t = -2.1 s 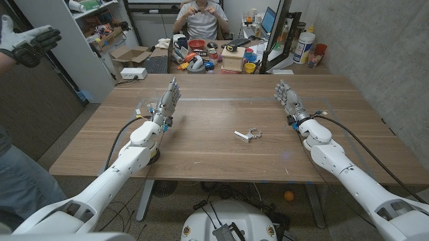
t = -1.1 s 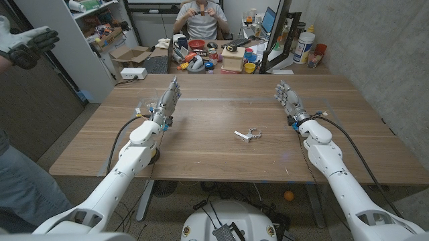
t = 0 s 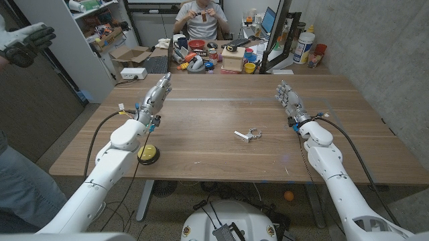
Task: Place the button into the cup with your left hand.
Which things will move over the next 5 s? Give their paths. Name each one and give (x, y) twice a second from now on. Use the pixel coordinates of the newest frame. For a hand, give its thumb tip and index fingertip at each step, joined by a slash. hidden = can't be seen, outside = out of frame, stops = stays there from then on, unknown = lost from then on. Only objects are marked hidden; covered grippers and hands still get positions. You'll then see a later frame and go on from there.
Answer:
left robot hand: (170, 73)/(168, 76) (167, 72)/(161, 69) (166, 77)/(159, 68) (167, 85)/(159, 70) (162, 96)/(157, 77) (157, 108)/(155, 86) (151, 121)/(152, 94) (144, 133)/(149, 104) (145, 141)/(151, 113) (147, 146)/(153, 121) (149, 152)/(154, 129)
right robot hand: (282, 81)/(278, 86) (282, 80)/(279, 85) (281, 80)/(278, 84) (279, 80)/(276, 84) (278, 80)/(275, 85) (276, 81)/(275, 86) (275, 82)/(274, 86) stops

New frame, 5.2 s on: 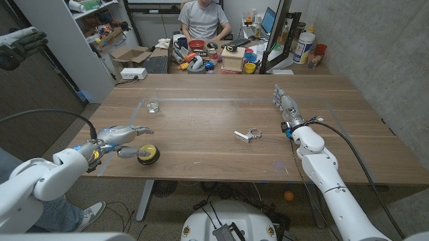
left robot hand: (149, 154)/(154, 133) (153, 159)/(156, 136) (153, 164)/(157, 140) (155, 166)/(158, 143) (156, 163)/(158, 140) (156, 161)/(158, 139) (156, 163)/(158, 141) (156, 163)/(160, 143) (157, 162)/(162, 146) stops

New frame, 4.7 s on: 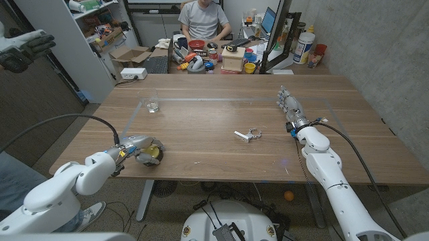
yellow and black button: (152, 154) (151, 150) (148, 145) (143, 138) (140, 130) (137, 121) (131, 116) (125, 110) (124, 106) (125, 101) (126, 96)
left robot hand: (160, 163)/(164, 149) (159, 159)/(164, 145) (155, 153)/(160, 139) (149, 146)/(155, 132) (146, 138)/(152, 123) (143, 130)/(149, 114) (139, 124)/(143, 109) (133, 118)/(137, 104) (132, 112)/(135, 100) (133, 107)/(137, 95) (134, 102)/(138, 90)

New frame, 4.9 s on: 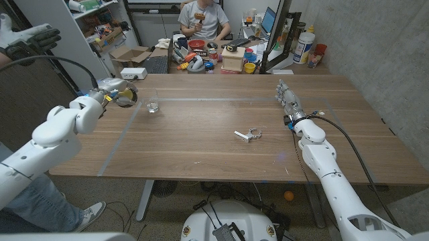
yellow and black button: (126, 97) (127, 92) (127, 89) (128, 88) (136, 84) (138, 83) (140, 83) (145, 85) (147, 89) (147, 91) (147, 93)
left robot hand: (134, 103)/(137, 90) (135, 98)/(138, 86) (135, 94)/(137, 82) (137, 93)/(138, 80) (143, 90)/(146, 78) (145, 89)/(148, 78) (148, 89)/(150, 78) (151, 90)/(154, 80) (153, 93)/(156, 83) (156, 93)/(155, 82) (160, 91)/(155, 81)

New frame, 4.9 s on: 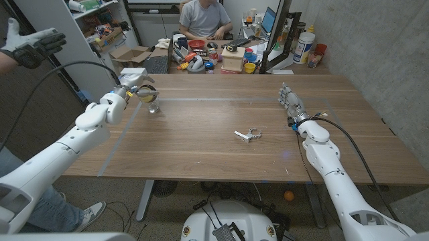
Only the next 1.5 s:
left robot hand: (159, 92)/(154, 82) (162, 85)/(157, 77) (169, 79)/(162, 73) (175, 75)/(169, 71)
right robot hand: (283, 83)/(280, 88) (283, 82)/(280, 87) (284, 79)/(280, 85) (287, 74)/(280, 79)

